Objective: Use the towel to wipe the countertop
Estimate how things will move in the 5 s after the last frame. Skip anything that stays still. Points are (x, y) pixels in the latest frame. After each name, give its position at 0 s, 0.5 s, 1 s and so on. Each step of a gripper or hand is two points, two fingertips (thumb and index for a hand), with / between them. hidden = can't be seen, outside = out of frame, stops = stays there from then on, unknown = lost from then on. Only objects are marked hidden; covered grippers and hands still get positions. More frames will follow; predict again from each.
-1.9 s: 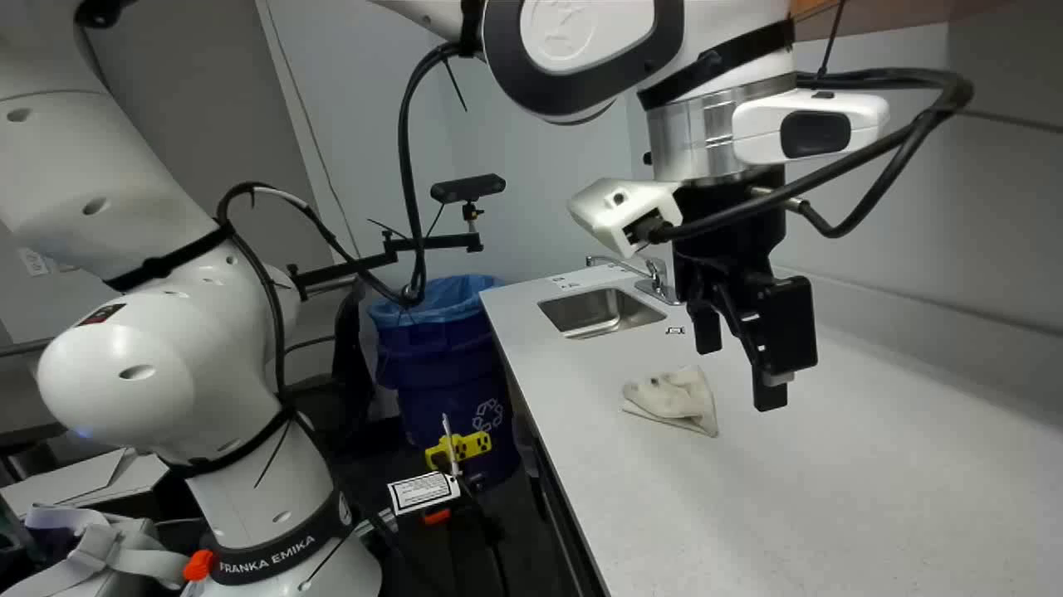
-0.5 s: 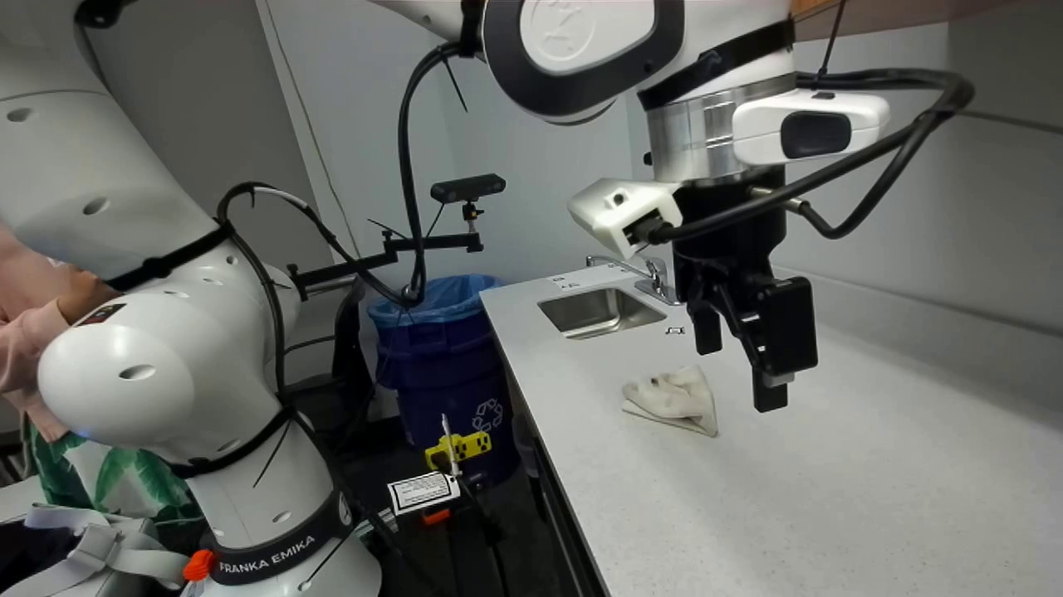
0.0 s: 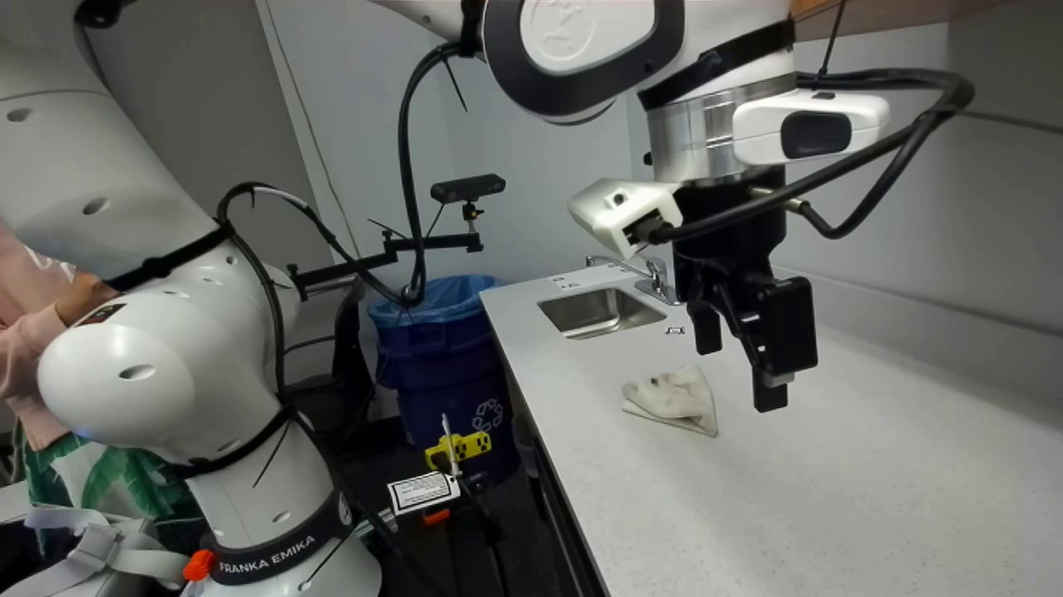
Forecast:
gripper: (771, 407)/(713, 356) (771, 407)/(713, 356) (771, 407)/(713, 356) (771, 407)/(713, 356) (770, 407)/(713, 356) (751, 409)/(696, 361) (698, 407)/(652, 366) (666, 368)/(625, 340) (662, 354)/(621, 332) (659, 358)/(618, 335) (653, 368)/(614, 345)

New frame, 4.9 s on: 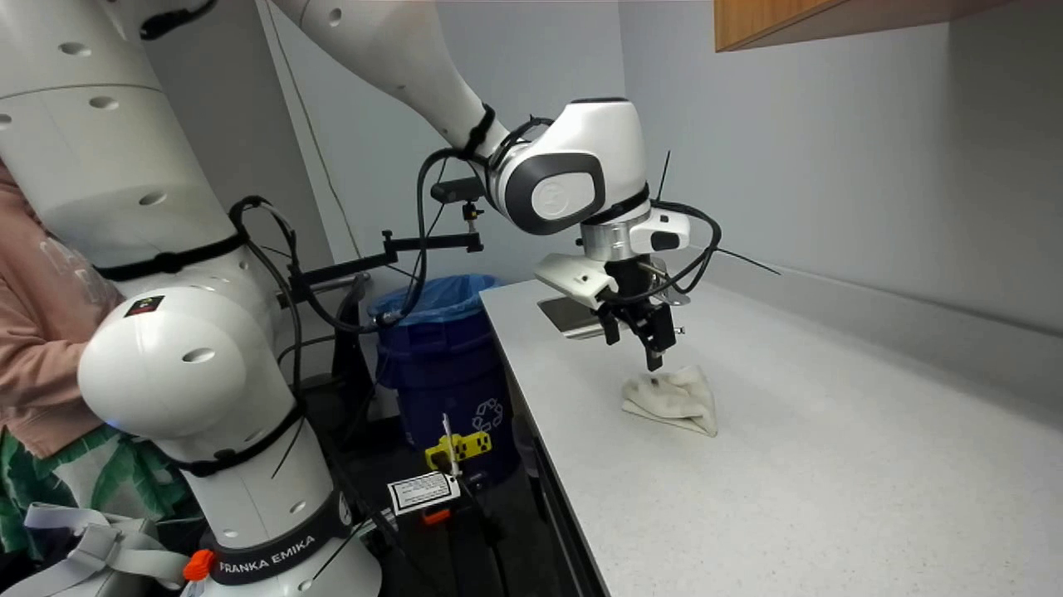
white towel: (674, 401) (674, 401) (674, 402) (676, 406) (697, 422) (741, 462) (782, 501) (748, 471) (677, 414) (633, 381) (653, 386)
person's hand: outside outside (56, 199)/(41, 207) (45, 203)/(30, 212) (39, 211)/(25, 221) (40, 210)/(26, 220) (46, 206)/(32, 216) (63, 208)/(50, 216) (78, 204)/(65, 213) (83, 203)/(69, 212) (62, 206)/(49, 215)
gripper: (654, 367)/(615, 344) (658, 370)/(621, 351) (668, 391)/(652, 382) (665, 396)/(664, 395) (687, 417)/(686, 416) (737, 456)/(736, 454) (771, 495)/(770, 493) (737, 470)/(735, 468) (662, 405)/(660, 404) (604, 371)/(603, 370) (616, 372)/(615, 371)

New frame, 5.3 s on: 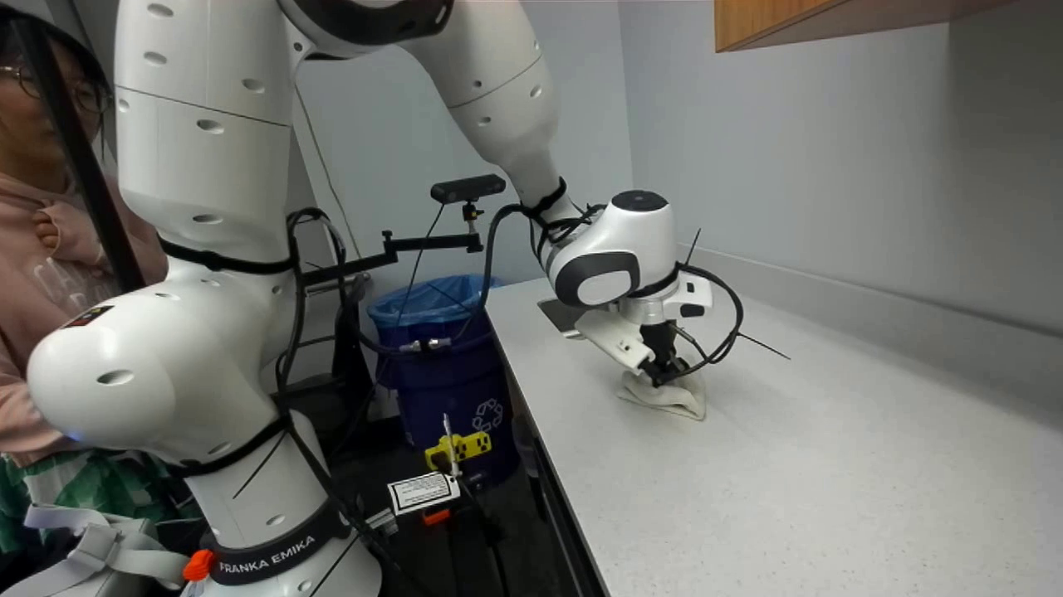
white towel: (666, 390) (733, 442) (734, 448) (633, 389) (625, 392) (666, 414) (707, 435) (737, 456) (662, 414) (599, 390) (640, 408)
person's hand: (48, 207)/(35, 217) outside (70, 207)/(56, 216) (81, 203)/(67, 211) (75, 203)/(60, 212) (68, 205)/(54, 214) (61, 207)/(47, 215) (71, 204)/(57, 213) (80, 200)/(67, 208) (72, 198)/(57, 206) (60, 197)/(46, 206)
gripper: (656, 386)/(655, 385) (724, 433)/(723, 432) (721, 439)/(719, 437) (625, 387)/(623, 386) (567, 372)/(566, 371) (607, 382)/(606, 381) (692, 423)/(691, 421) (726, 450)/(725, 448) (655, 410)/(653, 409) (578, 385)/(577, 384) (626, 401)/(625, 400)

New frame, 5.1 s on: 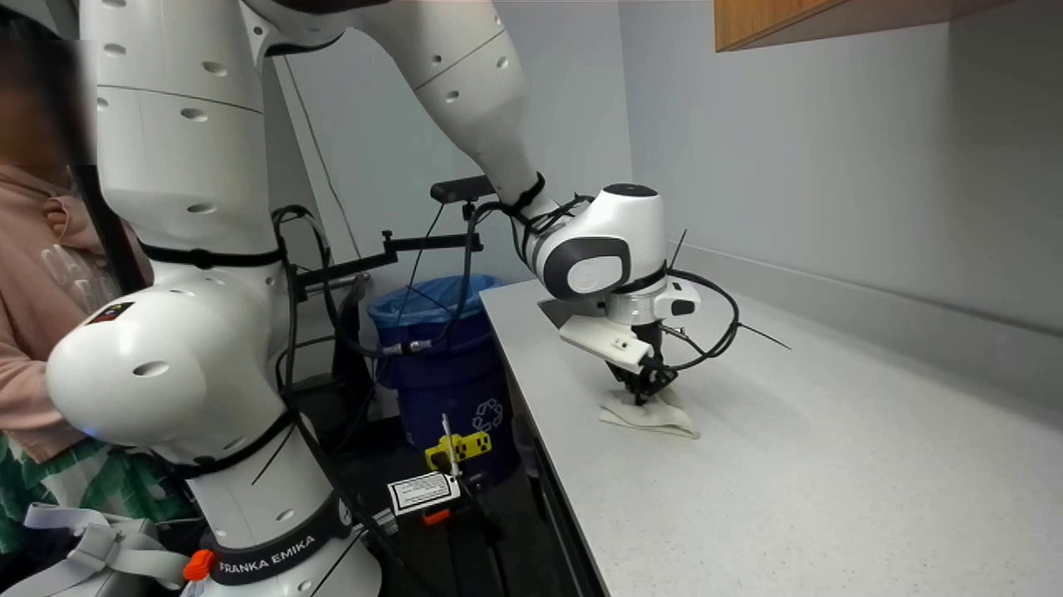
white towel: (649, 411) (721, 446) (716, 446) (640, 407) (597, 392) (624, 402) (662, 417) (682, 424) stops
person's hand: (58, 197)/(45, 206) (64, 181)/(50, 187) (48, 202)/(32, 211) (54, 202)/(38, 212) (52, 202)/(35, 212) (50, 202)/(33, 212) (48, 201)/(31, 211) (44, 200)/(27, 211) (39, 199)/(22, 211) outside outside
gripper: (640, 406)/(638, 405) (721, 436)/(719, 435) (707, 435)/(705, 434) (634, 404)/(633, 402) (583, 385)/(582, 384) (630, 401)/(628, 400) (680, 416)/(678, 415) (693, 416)/(674, 407) (687, 398)/(645, 377) (682, 357)/(637, 337) (683, 327)/(636, 310)

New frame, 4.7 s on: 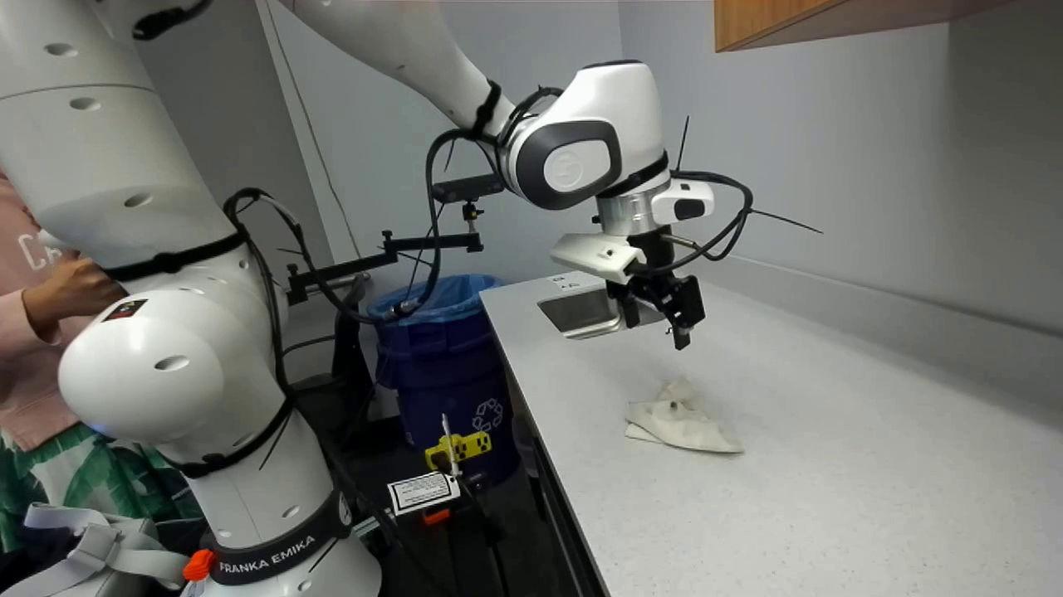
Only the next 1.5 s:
gripper: (682, 346)/(636, 327) (681, 323)/(634, 306) stops

